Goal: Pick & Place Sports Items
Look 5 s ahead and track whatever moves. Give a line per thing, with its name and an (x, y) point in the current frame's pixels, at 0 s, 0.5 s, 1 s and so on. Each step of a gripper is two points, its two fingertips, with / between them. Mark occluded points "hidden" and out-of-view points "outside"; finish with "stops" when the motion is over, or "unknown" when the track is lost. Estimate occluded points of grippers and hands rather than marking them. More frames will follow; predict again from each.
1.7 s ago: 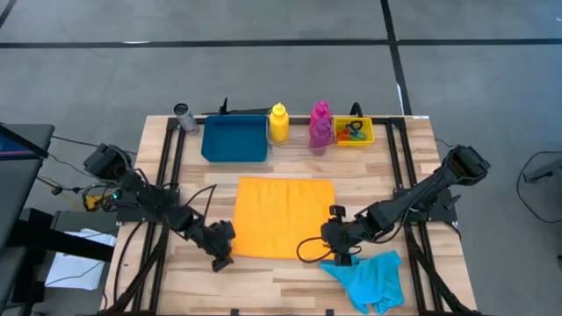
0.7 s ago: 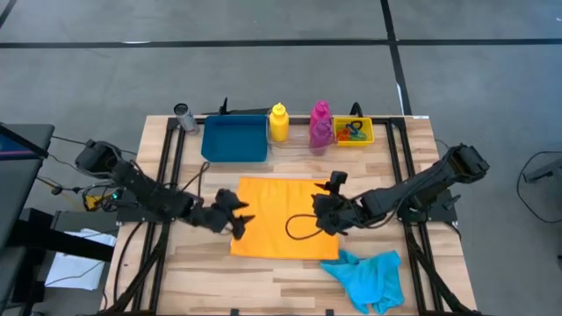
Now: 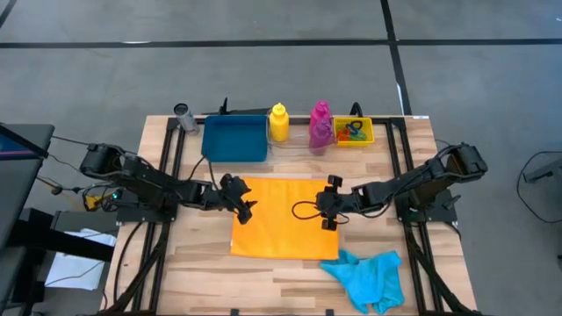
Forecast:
orange cloth: (284, 219) (285, 218) (286, 218) (286, 218) (286, 218) (283, 217) (280, 217) (268, 217) stops
robot's left gripper: (251, 190)/(258, 201) (250, 192)/(255, 203) (250, 192)/(255, 203) (249, 192)/(255, 204) (245, 192)/(250, 203) (241, 192)/(246, 203) (241, 192)/(246, 203) (228, 189)/(233, 201) (232, 189)/(237, 201) (236, 189)/(241, 201) (242, 191)/(248, 201)
robot's right gripper: (314, 207)/(315, 197) (314, 207)/(315, 197) (315, 210)/(315, 201) (322, 206)/(323, 198) (321, 206)/(322, 198) (317, 206)/(319, 197) (313, 208)/(314, 200) (307, 210)/(308, 201) (304, 209)/(305, 201) (302, 208)/(303, 199) (301, 183)/(304, 175)

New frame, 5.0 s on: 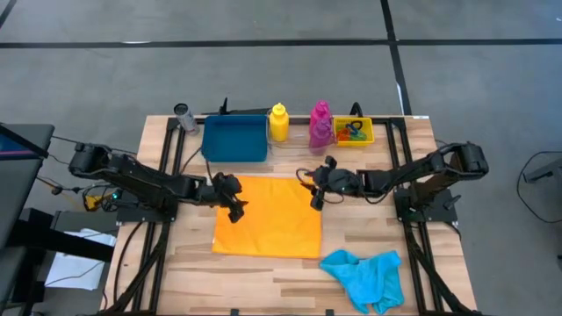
robot's left gripper: (242, 191)/(248, 201) (223, 175)/(232, 182) (218, 176)/(228, 179) (222, 176)/(232, 176) (226, 178)/(234, 179) (226, 183)/(231, 184) (220, 176)/(225, 177) (220, 178)/(226, 179) (222, 181)/(228, 182) (227, 179)/(231, 180) (228, 180)/(228, 180)
robot's right gripper: (301, 183)/(304, 175) (304, 173)/(307, 166) (316, 177)/(320, 171) (317, 181)/(321, 175) stops

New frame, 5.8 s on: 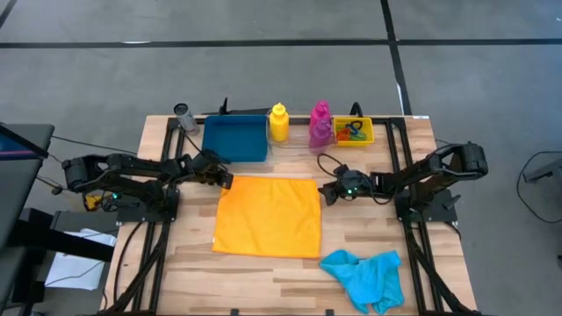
robot's right gripper: (318, 188)/(323, 185) (321, 191)/(326, 188) (319, 189)/(324, 186) (318, 186)/(323, 183) (308, 190)/(313, 186) (309, 187)/(314, 183) (311, 185)/(313, 184) (314, 182)/(314, 182) (312, 184)/(312, 184) (310, 184)/(310, 183) (307, 187)/(307, 187)

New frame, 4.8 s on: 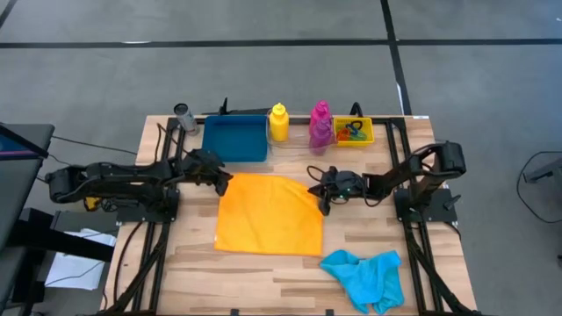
orange cloth: (269, 215) (270, 217) (272, 223) (272, 231) (272, 238) (272, 241) stops
robot's left gripper: (233, 177)/(233, 177) (235, 181)/(235, 181) (235, 191)/(235, 191) (232, 203)/(232, 203) (228, 219)/(228, 219) (228, 220)/(228, 220) (227, 220)/(227, 220) (226, 221)/(226, 221) (223, 229)/(223, 229) (225, 227)/(224, 231) (230, 212)/(229, 220)
robot's right gripper: (308, 190)/(308, 190) (313, 188)/(313, 188) (316, 201)/(316, 201) (317, 216)/(317, 216) (319, 236)/(319, 236) (315, 249)/(315, 249) (318, 258)/(318, 258) (319, 259)/(319, 259) (319, 258)/(319, 258) (319, 260)/(317, 255) (315, 254)/(313, 246)

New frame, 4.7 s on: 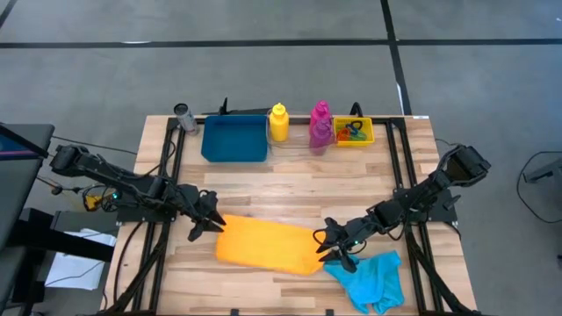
orange cloth: (273, 244) (273, 245) (273, 245) (273, 246) (273, 247) (271, 246) (270, 235) (268, 222) (266, 215) stops
robot's left gripper: (225, 226)/(224, 232) (230, 207)/(232, 213) (233, 214)/(236, 222) (228, 214)/(232, 222) (223, 226)/(226, 234) (224, 227)/(225, 230) (233, 202)/(233, 202) (240, 183)/(240, 183) (241, 178)/(241, 178) (243, 173)/(244, 175) (238, 164)/(244, 172)
robot's right gripper: (319, 262)/(317, 254) (312, 245)/(311, 237) (310, 242)/(310, 234) (310, 242)/(310, 234) (310, 242)/(310, 234) (310, 242)/(310, 234) (310, 242)/(310, 234) (309, 243)/(308, 234) (308, 236)/(308, 227) stops

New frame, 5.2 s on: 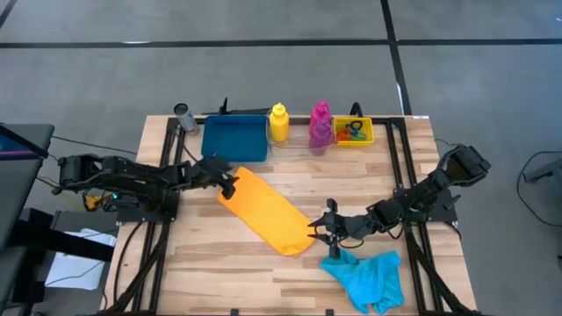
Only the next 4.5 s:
orange cloth: (266, 212) (266, 212) (266, 212) (266, 212) (259, 208) (251, 205) (249, 204) (255, 208) (262, 212) (266, 216)
robot's left gripper: (233, 168)/(239, 177) (226, 176)/(233, 183) (234, 186)/(240, 192) (238, 190)/(239, 191) (226, 183)/(226, 184) (220, 179)/(221, 179) (224, 179)/(224, 179) (235, 186)/(235, 186) (248, 198)/(248, 198) (256, 206)/(256, 206)

